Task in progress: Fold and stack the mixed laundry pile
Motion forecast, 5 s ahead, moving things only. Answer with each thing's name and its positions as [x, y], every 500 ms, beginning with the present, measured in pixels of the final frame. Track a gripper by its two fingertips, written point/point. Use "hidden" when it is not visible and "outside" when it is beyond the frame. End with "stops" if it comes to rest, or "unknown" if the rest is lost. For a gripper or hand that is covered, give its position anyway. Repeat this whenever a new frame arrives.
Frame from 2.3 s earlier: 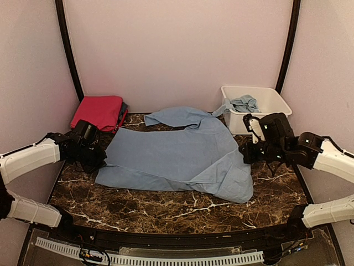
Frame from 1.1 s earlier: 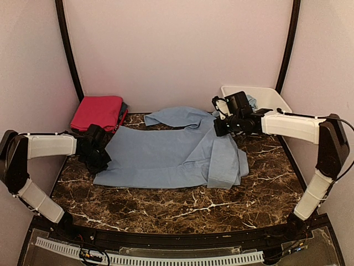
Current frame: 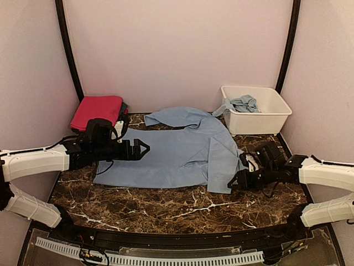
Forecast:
robot's left gripper: [132, 149]/[149, 149] [132, 146]/[149, 145] [135, 148]/[152, 146] [162, 162]/[175, 156] [174, 164]/[183, 153] [180, 162]/[185, 151] [182, 164]/[186, 148] [183, 157]/[184, 153] [184, 157]/[184, 156] [152, 141]/[153, 140] [149, 111]/[149, 111]
robot's right gripper: [229, 185]/[238, 187] [223, 189]/[229, 191] [219, 169]/[219, 169] [204, 150]/[204, 150] [193, 152]/[194, 152] [187, 157]/[187, 157] [185, 152]/[185, 152] [187, 160]/[188, 160] [211, 152]/[220, 153] [228, 172]/[240, 173] [222, 175]/[232, 175]

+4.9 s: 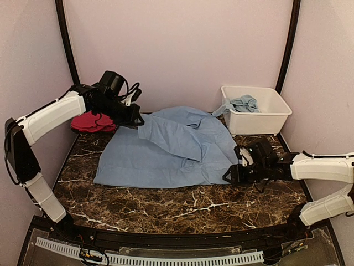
robot's left gripper: [144, 125]/[144, 125] [168, 106]/[168, 107] [170, 91]/[171, 92] [156, 126]/[156, 126] [137, 152]/[137, 153] [130, 148]/[130, 156] [105, 113]/[118, 121] [112, 178]/[123, 172] [118, 195]/[127, 188] [123, 190]/[128, 185] [120, 180]/[122, 178]
robot's right gripper: [224, 177]/[234, 178] [226, 167]/[234, 168] [222, 165]/[229, 166] [224, 163]/[231, 164] [226, 167]/[233, 168] [225, 168]/[233, 168] [221, 163]/[228, 164] [222, 165]/[230, 165] [227, 166]/[235, 167] stops

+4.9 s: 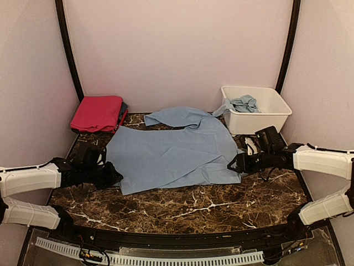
robot's left gripper: [121, 179]/[122, 177] [117, 190]/[121, 186] [123, 187]/[127, 184] [123, 181]/[124, 181] [125, 182]/[126, 181] [120, 160]/[121, 160] [114, 161]/[114, 161] [100, 162]/[111, 158] [89, 181]/[99, 171] [96, 184]/[102, 176] [99, 181]/[100, 181]
robot's right gripper: [228, 167]/[236, 167] [229, 167]/[237, 168] [229, 166]/[237, 167] [229, 167]/[237, 168] [230, 168]/[238, 168] [233, 167]/[241, 168] [234, 171]/[242, 173] [233, 176]/[241, 177] [236, 181]/[245, 184] [233, 180]/[241, 183] [239, 179]/[239, 179]

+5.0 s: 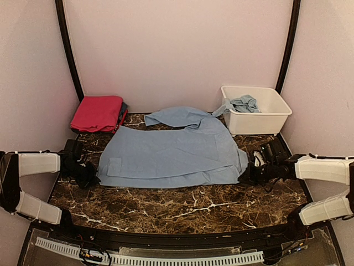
blue long-sleeved shirt: [174, 153] [174, 156] [174, 156] [174, 156] [179, 162] [183, 169] [183, 169] [179, 175] [176, 185] stops
robot's left gripper: [99, 181]/[100, 181] [95, 178]/[96, 178] [85, 170]/[97, 158] [114, 161]/[126, 154] [117, 179]/[128, 170] [105, 193]/[116, 184] [122, 164]/[133, 157] [118, 183]/[127, 177] [111, 178]/[123, 170] [103, 142]/[115, 134] [105, 143]/[117, 137]
robot's right gripper: [239, 179]/[239, 179] [251, 180]/[252, 180] [239, 170]/[247, 174] [213, 158]/[221, 160] [218, 173]/[227, 176] [227, 184]/[237, 187] [223, 166]/[233, 168] [214, 170]/[223, 171] [215, 182]/[224, 182] [208, 124]/[217, 124] [202, 132]/[210, 130]

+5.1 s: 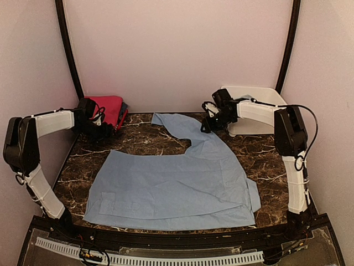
blue long-sleeved shirt: [176, 185] [176, 185] [176, 184] [176, 184] [176, 180] [176, 175] [176, 176] [176, 179] [177, 185] stops
robot's left gripper: [105, 143]/[118, 138] [105, 138]/[116, 138] [110, 146]/[117, 148] [112, 151]/[117, 153] [113, 151]/[114, 151] [113, 143]/[113, 143] [114, 150]/[115, 150] [109, 152]/[109, 153] [101, 162]/[103, 166] [99, 151]/[105, 159] [107, 163]/[112, 168]
robot's right gripper: [201, 131]/[210, 129] [204, 134]/[207, 133] [207, 132]/[207, 132] [207, 129]/[207, 129] [216, 125]/[216, 125] [216, 121]/[217, 121] [218, 119]/[219, 119] [223, 133]/[223, 133] [229, 152]/[229, 152] [225, 166]/[225, 166] [227, 172]/[227, 172]

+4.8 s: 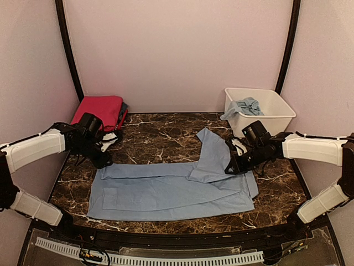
robot's left gripper: [107, 158]/[112, 164] [97, 166]/[101, 169] [96, 154]/[103, 156] [101, 164]/[108, 165] [101, 166]/[107, 167] [102, 166]/[108, 166] [102, 166]/[108, 166] [102, 165]/[109, 166] [96, 167]/[102, 169] [99, 155]/[107, 155] [102, 169]/[109, 170]
robot's right gripper: [226, 172]/[226, 172] [228, 173]/[228, 173] [228, 175]/[229, 175] [223, 160]/[234, 158] [165, 144]/[171, 139] [149, 161]/[153, 156] [149, 171]/[151, 166] [148, 171]/[148, 171] [150, 170]/[151, 170] [152, 170]/[152, 170] [152, 167]/[152, 166]

